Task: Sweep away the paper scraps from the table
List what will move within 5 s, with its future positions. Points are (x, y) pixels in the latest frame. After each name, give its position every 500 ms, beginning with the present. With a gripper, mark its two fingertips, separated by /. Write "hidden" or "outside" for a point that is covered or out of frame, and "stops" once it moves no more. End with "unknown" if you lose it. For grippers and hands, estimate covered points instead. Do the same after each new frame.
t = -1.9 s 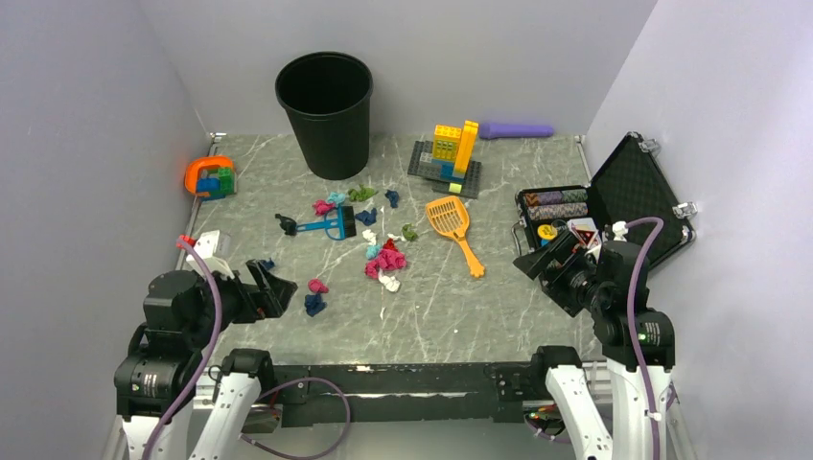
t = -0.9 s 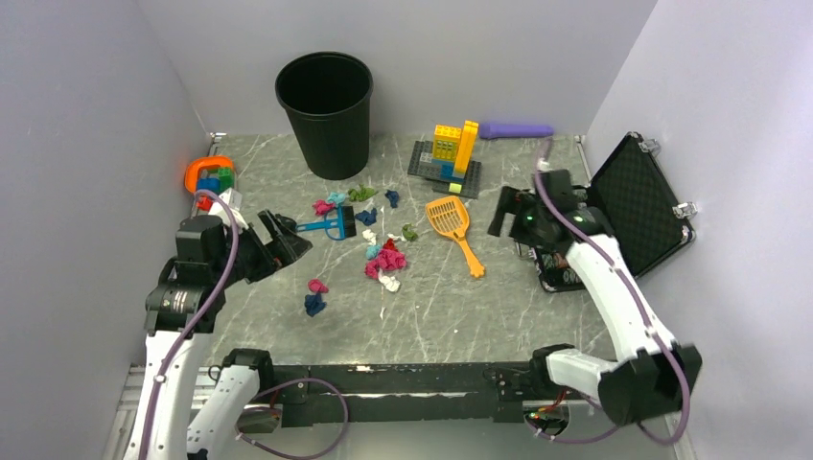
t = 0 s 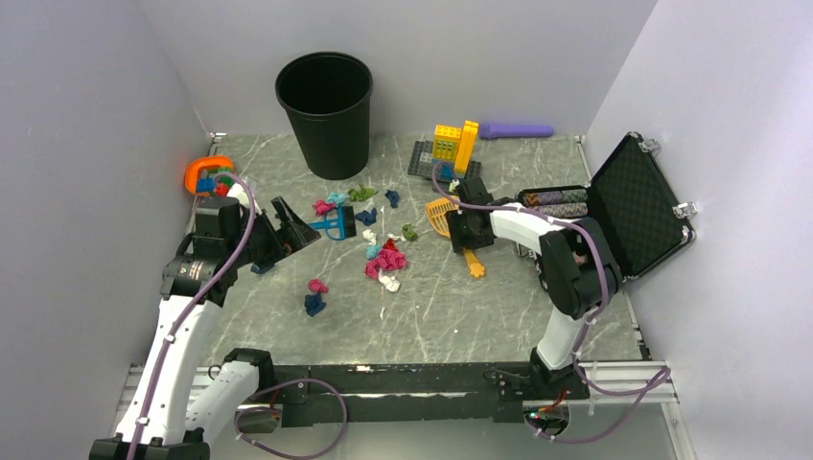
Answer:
orange slotted scoop: (453, 229) (418, 203) (351, 218) (349, 263) (349, 264) (349, 264) (352, 264) (352, 264) (338, 243) (285, 243) (242, 254)
robot's left gripper: (290, 249)/(318, 234) (283, 254)/(314, 240) (263, 264)/(298, 255) (250, 277)/(288, 269) (254, 281)/(291, 273) (286, 282)/(321, 276) (325, 286)/(356, 286) (341, 288)/(363, 287) (349, 272)/(352, 272) (292, 272)/(297, 271) (240, 281)/(244, 279)
robot's right gripper: (456, 249)/(474, 246) (454, 234)/(461, 233) (359, 237)/(367, 236) (345, 283)/(362, 283) (336, 254)/(370, 259) (409, 215)/(442, 227) (413, 217)/(447, 227) (430, 219)/(464, 230) (431, 224)/(465, 233) (378, 205)/(407, 213) (331, 215)/(351, 220)

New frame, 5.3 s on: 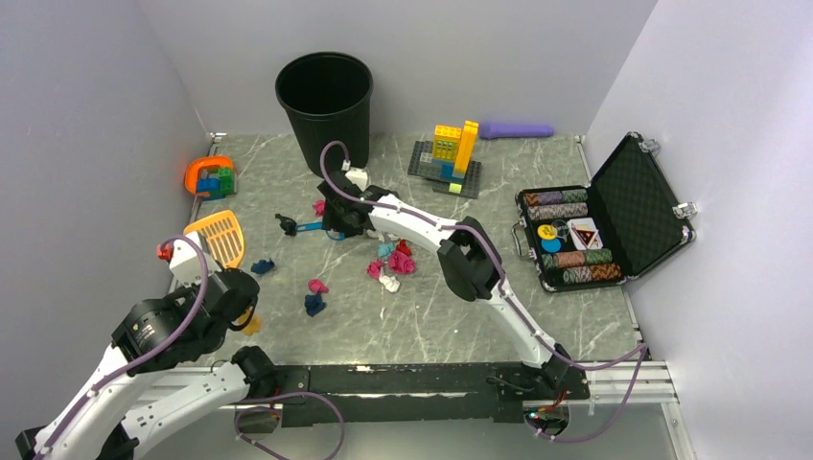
orange slotted scoop: (224, 259) (220, 268) (234, 281) (238, 281) (255, 273) (274, 263) (294, 271) stops
blue hand brush: (332, 224) (328, 219) (328, 219) (330, 222) (355, 239) (383, 256) (379, 248) (387, 245) (395, 233) (397, 217) (396, 208)
pink paper scrap 2: (373, 268) (373, 268) (373, 268) (373, 268) (377, 271) (391, 285) stops
large pink paper scrap: (401, 263) (401, 263) (401, 263) (401, 263) (405, 267) (419, 282) stops
light blue paper scrap 2: (385, 250) (385, 252) (385, 252) (384, 253) (384, 253) hidden (410, 266) stops
red paper scrap: (403, 248) (403, 248) (403, 248) hidden (408, 253) (431, 263) stops
white paper scrap: (389, 282) (389, 282) (389, 282) (389, 282) (390, 286) (395, 304) stops
small white paper scrap: (375, 233) hidden hidden hidden hidden hidden (415, 253) stops
robot's left gripper: (236, 289)/(240, 287) (235, 298)/(239, 295) (246, 310)/(249, 308) (247, 310)/(250, 307) (263, 298)/(267, 296) (277, 282)/(280, 280) (286, 280)/(312, 272) (311, 247)/(340, 234) (329, 236)/(353, 219) (361, 239)/(385, 234) (366, 228)/(397, 231)
robot's right gripper: (327, 228)/(346, 231) (318, 234)/(335, 230) (318, 229)/(335, 222) (308, 233)/(322, 226) (350, 254)/(352, 253) (378, 273)/(378, 273) (374, 253)/(374, 253) (380, 260)/(381, 260) (381, 258)/(381, 257) (396, 213)/(396, 213) (395, 204)/(396, 204)

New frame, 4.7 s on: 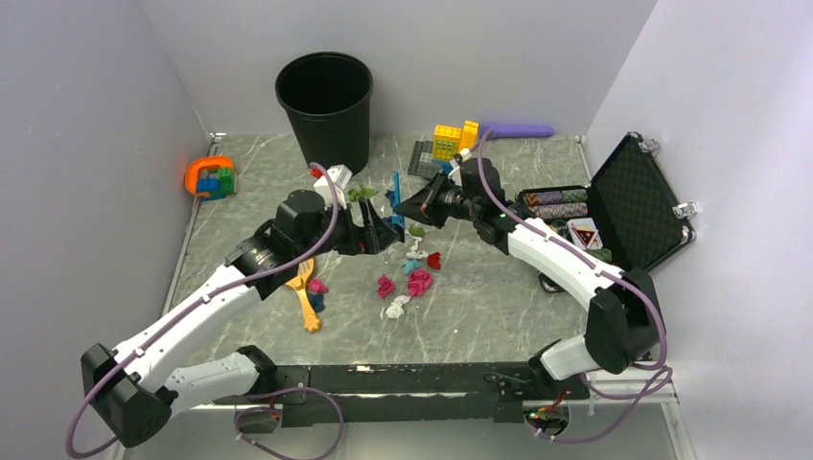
blue hand brush: (396, 210) (395, 207) (393, 212) (379, 212) (393, 226) (414, 243) (419, 247) stops
robot's left gripper: (369, 233)/(397, 234) (365, 225)/(396, 229) (380, 220)/(399, 224) (388, 223)/(388, 223) (385, 230)/(385, 230) (400, 243)/(400, 243) (409, 250)/(409, 250) stops
robot's right gripper: (396, 208)/(396, 208) (395, 199)/(395, 199) (394, 200)/(394, 200) (395, 179)/(404, 211) (428, 180)/(446, 195) (431, 207)/(438, 210) (434, 212)/(433, 213) (434, 219)/(433, 219) (434, 227)/(433, 227) stops

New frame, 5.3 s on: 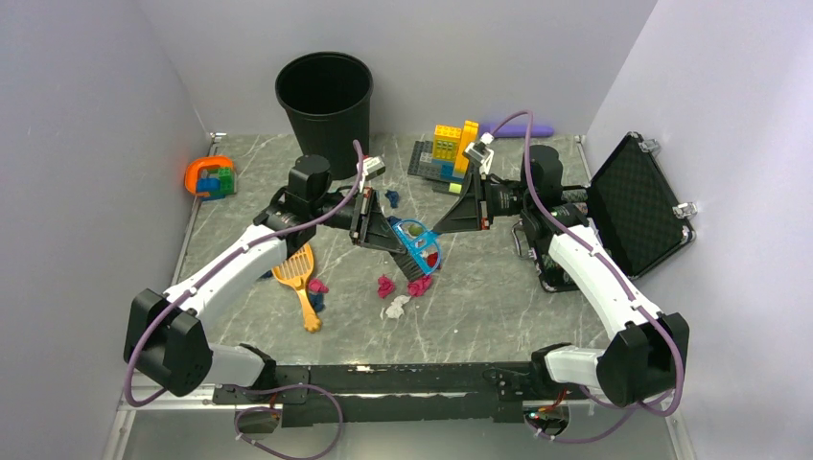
orange slotted scoop: (296, 277) (296, 277) (296, 277) (296, 277) (296, 277) (300, 262) (306, 235) (355, 245) (372, 255) stops
blue hand brush: (417, 248) (423, 243) (442, 230) (443, 220) (443, 219) (441, 218) (438, 216) (442, 219) (445, 225) (443, 227) (440, 220)
robot's left gripper: (405, 250)/(405, 250) (399, 251)/(403, 246) (316, 256)/(349, 245) (283, 303)/(305, 291) (290, 299)/(303, 293) (297, 294)/(306, 290) (302, 259)/(307, 258) (351, 263)/(355, 264) (353, 264)/(377, 267) (353, 276)/(375, 282) (358, 276)/(377, 281)
robot's right gripper: (434, 228)/(433, 228) (432, 227)/(432, 227) (454, 217)/(456, 217) (457, 207)/(458, 207) (455, 207)/(457, 207) (454, 207)/(456, 207) (452, 204)/(454, 204) (454, 206)/(455, 207) (462, 214)/(463, 214) (456, 213)/(458, 214) (455, 206)/(456, 207)

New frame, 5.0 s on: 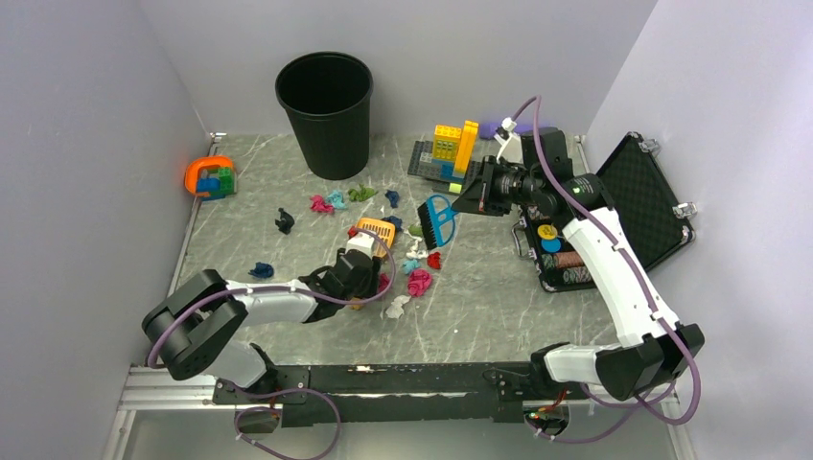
orange slotted scoop: (370, 253) (370, 253) (367, 252) (355, 242) (320, 224) (277, 237) (250, 246) (236, 250) (222, 253) stops
blue hand brush: (440, 220) (437, 221) (437, 222) (436, 224) (435, 224) (407, 222) (337, 232) (353, 231) (368, 229) (323, 260) (310, 278)
navy paper scrap 1: (262, 271) (262, 271) (262, 271) (262, 271) hidden hidden (273, 269) (312, 261) (352, 254) hidden hidden
navy paper scrap 2: hidden hidden hidden hidden (314, 304) (314, 304) (314, 304) (314, 304) (314, 304) (314, 304) (337, 293)
small pink paper scrap: hidden hidden hidden hidden (318, 286) (318, 286) (318, 286) (318, 286) (318, 286) (318, 286) (338, 276)
robot's left gripper: (358, 275)/(376, 280) (358, 277)/(371, 279) (359, 274)/(366, 275) (353, 259)/(358, 260) (311, 250)/(317, 250) (274, 265)/(281, 264) (246, 276)/(253, 274) (217, 287)/(223, 284) (220, 285)/(227, 282) (231, 289)/(237, 286) (229, 289)/(235, 287)
robot's right gripper: (454, 206)/(456, 207) (452, 206)/(453, 207) (452, 208)/(454, 208) (451, 211)/(453, 211) (452, 208)/(453, 209) (430, 205)/(431, 206) (309, 234)/(311, 235) (270, 256)/(272, 256) (345, 236)/(347, 236) (331, 233)/(333, 232) (298, 286)/(300, 286)

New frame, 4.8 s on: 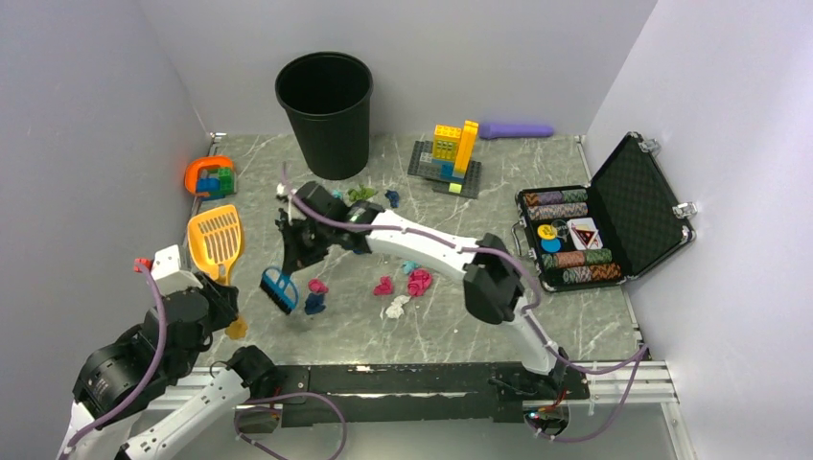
orange slotted scoop: (220, 258) (221, 258) (220, 258) (219, 258) (224, 253) (233, 244) (240, 236) (242, 232) (261, 229) (303, 240) (340, 256)
blue hand brush: (281, 286) (346, 269) (348, 248) (304, 224) (322, 216) (376, 213) (361, 178) (381, 196) (389, 191) (381, 226) (398, 215)
black paper scrap: (285, 220) (285, 220) hidden hidden hidden (383, 223) (382, 220) (384, 225) (389, 229) hidden hidden
navy paper scrap 1: hidden hidden hidden (362, 243) (362, 243) (362, 243) (362, 243) (362, 243) (362, 243) hidden (412, 243)
navy paper scrap 2: (314, 304) (366, 279) (389, 265) (391, 260) (393, 258) (393, 258) (393, 258) (393, 258) (393, 259) (393, 259) (403, 258)
navy paper scrap 3: hidden hidden hidden hidden hidden (391, 224) (391, 224) (394, 226) (399, 236) (400, 236) (414, 237)
small navy paper scrap: (393, 197) (393, 197) hidden hidden hidden hidden (393, 197) hidden (429, 215) hidden (431, 215)
small pink paper scrap: (318, 286) (363, 263) (388, 250) (397, 242) (401, 239) (401, 239) (401, 239) (402, 240) (408, 248) (408, 248) (421, 250)
pink paper scrap 1: hidden (321, 205) hidden hidden hidden hidden (380, 200) (394, 210) (414, 224) (414, 225) (422, 224)
light blue paper scrap 1: (335, 198) hidden hidden hidden hidden (352, 194) (351, 195) (366, 203) (384, 216) stops
green paper scrap: (362, 193) (362, 193) hidden hidden hidden hidden (371, 191) hidden (415, 210) hidden (422, 211)
small green paper scrap: hidden hidden hidden hidden hidden (417, 230) (417, 230) (417, 231) (420, 234) (420, 234) (436, 230)
robot's left gripper: (229, 289)/(235, 287) (229, 289)/(235, 287) (233, 287)/(239, 284) (231, 289)/(238, 287) (234, 287)/(240, 284) (242, 274)/(248, 272) (244, 267)/(251, 266) (246, 263)/(253, 261) (261, 258)/(268, 257) (297, 265)/(303, 264) (332, 278)/(338, 278)
robot's right gripper: (286, 270)/(288, 269) (334, 265)/(336, 264) (385, 216)/(388, 215) (310, 189)/(312, 190) (305, 212)/(307, 212) (387, 197)/(389, 198) (370, 170)/(372, 171) (400, 194)/(402, 196) (387, 180)/(389, 181) (378, 222)/(380, 222) (417, 205)/(419, 205)

